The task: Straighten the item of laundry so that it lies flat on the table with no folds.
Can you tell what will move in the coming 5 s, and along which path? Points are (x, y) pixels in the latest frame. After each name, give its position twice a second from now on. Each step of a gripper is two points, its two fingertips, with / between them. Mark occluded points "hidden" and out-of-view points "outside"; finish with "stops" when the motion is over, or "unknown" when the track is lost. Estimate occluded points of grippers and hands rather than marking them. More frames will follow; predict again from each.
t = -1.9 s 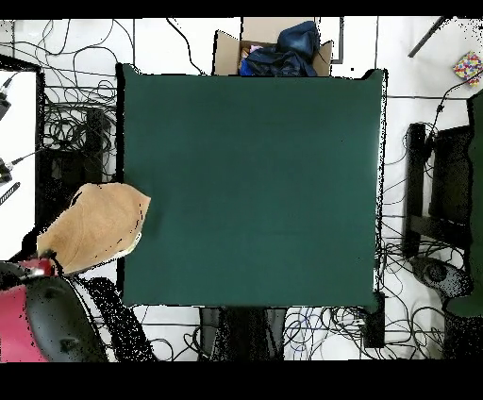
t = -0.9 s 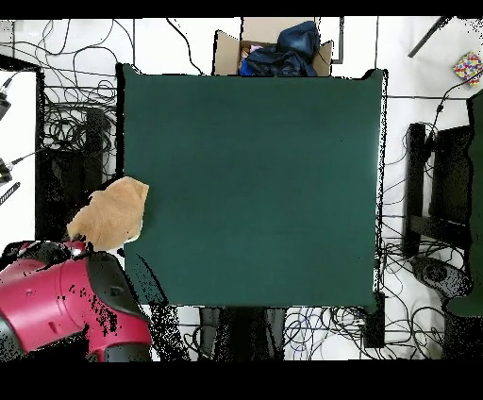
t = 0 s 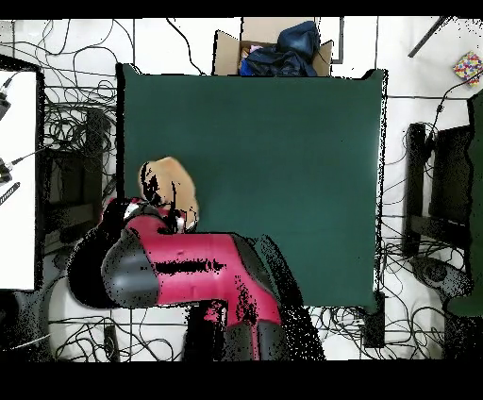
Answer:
tan towel: (169, 193) (199, 183) (206, 182) (210, 183) (213, 183) (216, 182) (223, 179) (230, 176) (240, 175) (258, 174) (263, 165)
gripper: (160, 203)/(160, 203) (191, 191)/(191, 191) (199, 189)/(199, 189) (220, 186)/(220, 186) (243, 182)/(243, 182) (255, 174)/(255, 174) (266, 167)/(266, 167) (278, 156)/(278, 156) (293, 149)/(293, 149) (300, 141)/(300, 141) (304, 133)/(304, 133)

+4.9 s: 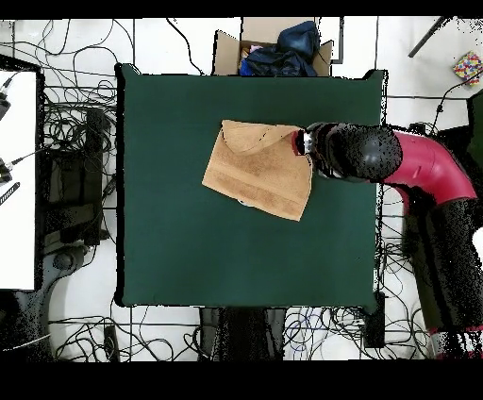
gripper: (303, 135)/(303, 135) (306, 130)/(306, 130) (308, 127)/(308, 127) (311, 121)/(312, 121) (305, 118)/(320, 116) (310, 115)/(326, 113) (284, 130)/(300, 125) (244, 130)/(260, 124) (238, 129)/(254, 124) (256, 129)/(272, 124) (274, 132)/(290, 128)

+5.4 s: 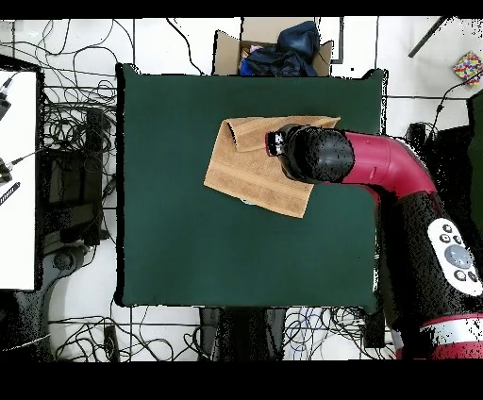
gripper: (276, 136)/(291, 133) (278, 131)/(293, 128) (287, 132)/(303, 130) (294, 137)/(309, 135) (290, 158)/(305, 156) (277, 174)/(291, 171) (272, 179)/(285, 176) (279, 183)/(292, 181) (293, 189)/(306, 187) (299, 199)/(312, 197) (290, 211)/(302, 208)

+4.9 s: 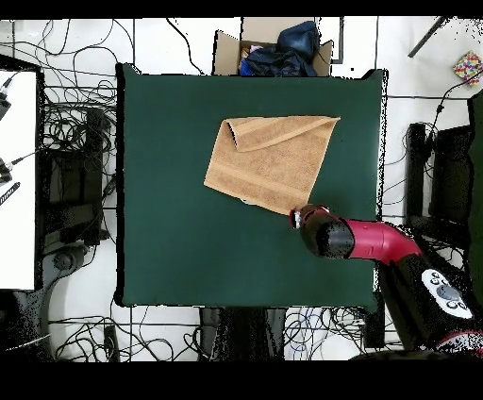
tan towel: (269, 161) (269, 161) (269, 161) (269, 161) (269, 161) (270, 161) (270, 167) (275, 188) (281, 208) (282, 214) (281, 216)
gripper: (293, 209)/(305, 206) (285, 216)/(297, 213) (285, 216)/(297, 213) (285, 216)/(297, 213) (295, 213)/(295, 213) (295, 213)/(295, 213) (292, 221)/(292, 221) (290, 244)/(290, 244) (298, 261)/(298, 261) (297, 268)/(297, 268) (287, 270)/(301, 268)

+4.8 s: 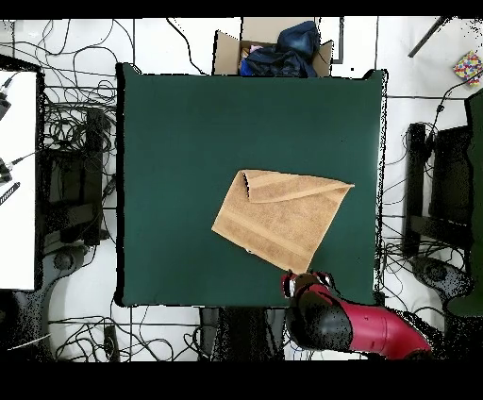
gripper: (289, 270)/(303, 268) (277, 267)/(291, 264) (253, 252)/(267, 248) (248, 232)/(262, 229) (248, 212)/(262, 210) (237, 190)/(250, 187) (243, 198)/(256, 197) (247, 202)/(259, 201) (238, 207)/(251, 205) stops

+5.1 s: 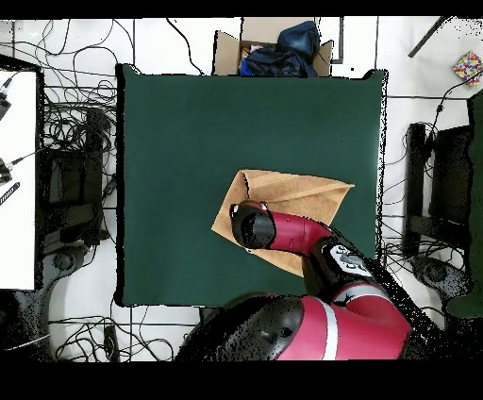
gripper: (239, 206)/(252, 204) (239, 206)/(252, 204) (239, 205)/(251, 203) (239, 205)/(252, 203) (240, 205)/(252, 203) (249, 200)/(249, 200) (248, 200)/(249, 200) (241, 200)/(254, 198) (241, 200)/(254, 198) (241, 199)/(254, 197) (241, 193)/(253, 192)

